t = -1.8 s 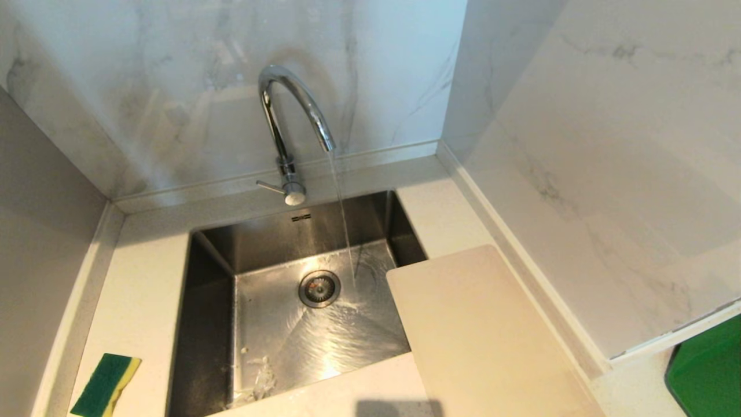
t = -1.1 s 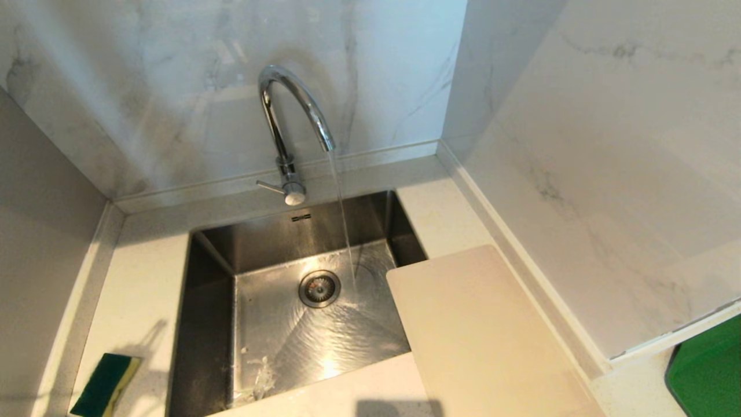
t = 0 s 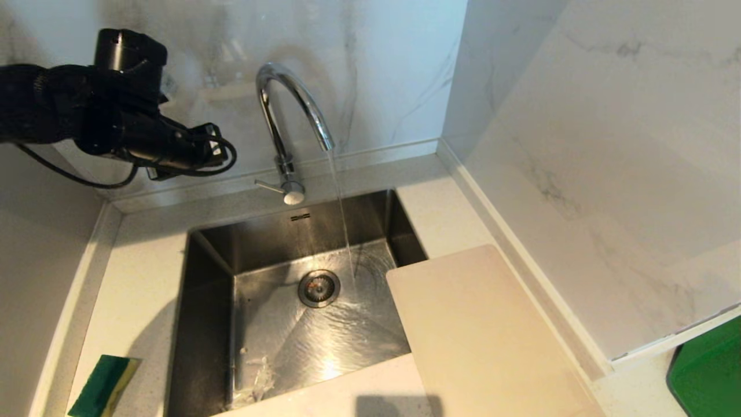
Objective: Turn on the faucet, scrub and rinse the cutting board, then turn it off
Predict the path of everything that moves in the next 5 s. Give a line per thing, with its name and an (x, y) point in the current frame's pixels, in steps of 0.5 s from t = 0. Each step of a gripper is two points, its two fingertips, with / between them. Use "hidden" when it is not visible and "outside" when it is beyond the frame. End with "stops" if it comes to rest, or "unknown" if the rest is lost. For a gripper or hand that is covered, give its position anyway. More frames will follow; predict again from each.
robot's left gripper: (214, 163)/(215, 163) (248, 165)/(249, 165) (262, 170)/(263, 170) (268, 178)/(269, 178) (271, 191)/(272, 190) (264, 172)/(265, 172) (264, 169)/(264, 169) (263, 185)/(263, 185) (261, 201)/(262, 201) (263, 207)/(264, 206) (255, 169)/(256, 169)

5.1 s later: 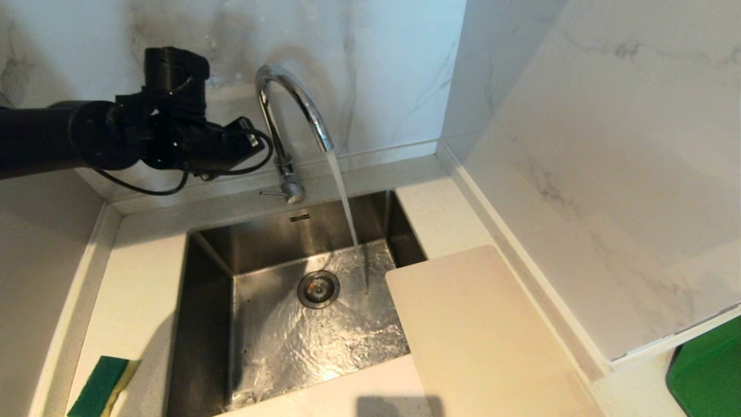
robot's left gripper: (247, 154)/(247, 153) (191, 128)/(192, 127) (123, 133)/(125, 133) (94, 149)/(96, 149) (79, 241)/(81, 241) (68, 329)/(69, 329) (59, 384)/(60, 384) (48, 398)/(50, 398) (35, 394)/(73, 393) (53, 371)/(105, 377) (59, 361)/(114, 372)

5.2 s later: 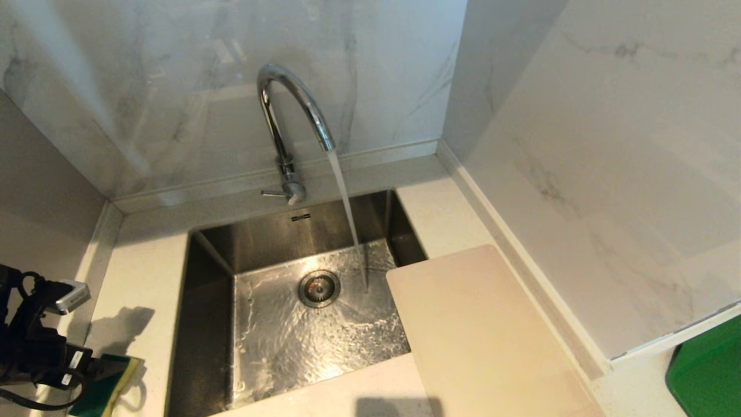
green and yellow sponge: (104, 387) (104, 387) (104, 387) (105, 387) (92, 365) (76, 337) (44, 312) (21, 340) (15, 372) (17, 377) (13, 388)
robot's left gripper: (57, 362)/(113, 374) (64, 377)/(119, 390) (74, 387)/(125, 399) (93, 393)/(109, 396) (96, 385)/(98, 385) (67, 340)/(70, 341) (35, 315)/(38, 315) (13, 341)/(16, 340) (9, 374)/(12, 374) (10, 369)/(12, 369) (7, 389)/(10, 389)

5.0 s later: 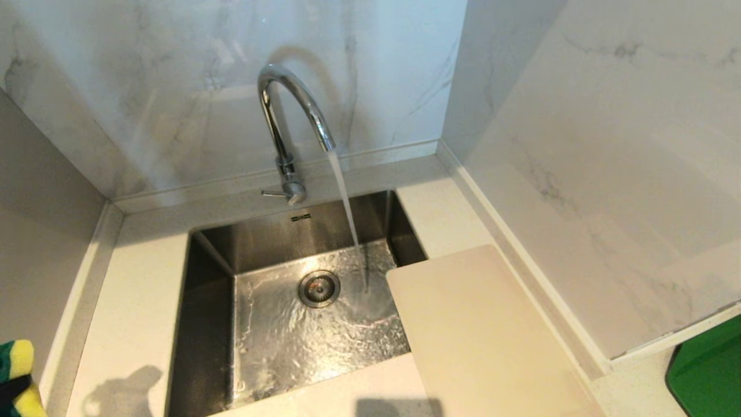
green and yellow sponge: (13, 388) (6, 408) hidden hidden hidden hidden hidden hidden hidden hidden hidden
robot's left gripper: (7, 389)/(10, 389) outside outside outside stops

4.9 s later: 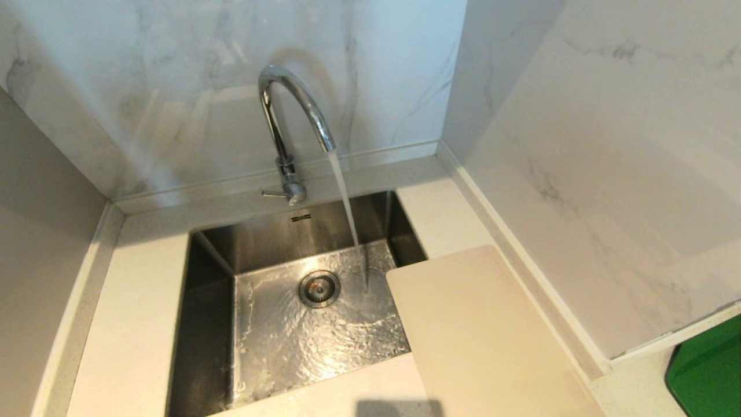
chrome faucet handle: (278, 193) (278, 193) (278, 193) (278, 193) (285, 178) (289, 164) stops
robot's right gripper: outside outside outside outside outside outside outside outside outside outside (671, 334)/(672, 333)

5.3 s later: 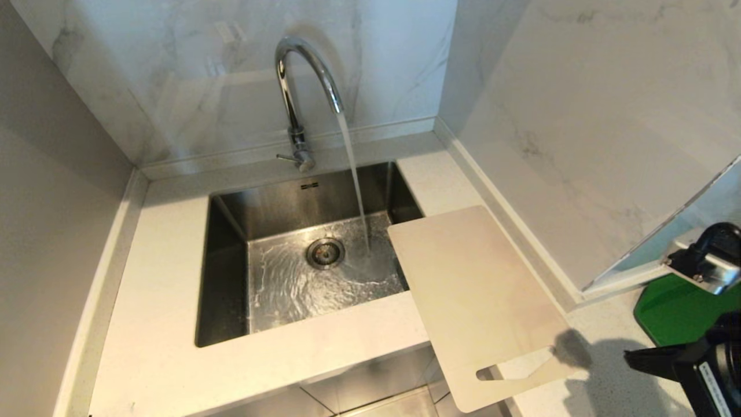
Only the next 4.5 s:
robot's right gripper: (644, 371)/(645, 371) (624, 395)/(625, 394) (625, 395)/(625, 394) (603, 351)/(603, 350) (599, 369)/(600, 368) (560, 377)/(570, 339) (528, 400)/(536, 337) outside/(530, 348) outside/(539, 356) outside/(537, 359)

